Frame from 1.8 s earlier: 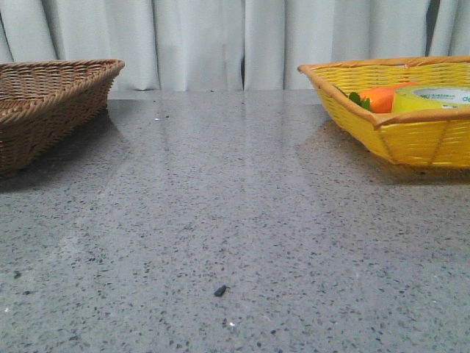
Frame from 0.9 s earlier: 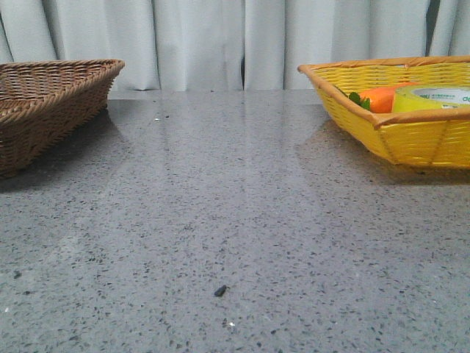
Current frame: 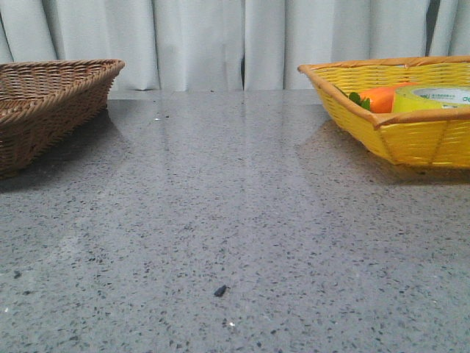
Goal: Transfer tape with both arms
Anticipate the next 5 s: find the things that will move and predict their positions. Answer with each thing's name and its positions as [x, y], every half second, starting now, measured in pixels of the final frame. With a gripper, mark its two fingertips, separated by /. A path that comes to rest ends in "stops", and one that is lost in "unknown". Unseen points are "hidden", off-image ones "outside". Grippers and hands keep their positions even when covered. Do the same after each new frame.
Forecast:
yellow tape roll: [436, 109] [436, 109] [436, 109] [436, 109] [436, 109] [436, 109] [436, 109] [436, 109] [445, 103] [321, 41] [235, 78]
right gripper: outside outside outside outside outside outside outside [391, 94]/[441, 99] [396, 103]/[435, 99] outside [168, 88]/[220, 100]

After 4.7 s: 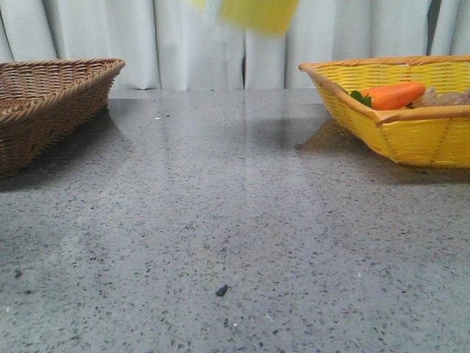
yellow tape roll: [247, 6] [227, 129] [227, 129] [227, 129] [227, 129] [227, 129] [205, 57] [142, 22] [26, 70] [3, 86] [2, 94]
left gripper: outside outside outside [165, 49]/[205, 43] [160, 76]/[207, 75] [164, 109]/[213, 108] outside outside outside outside outside

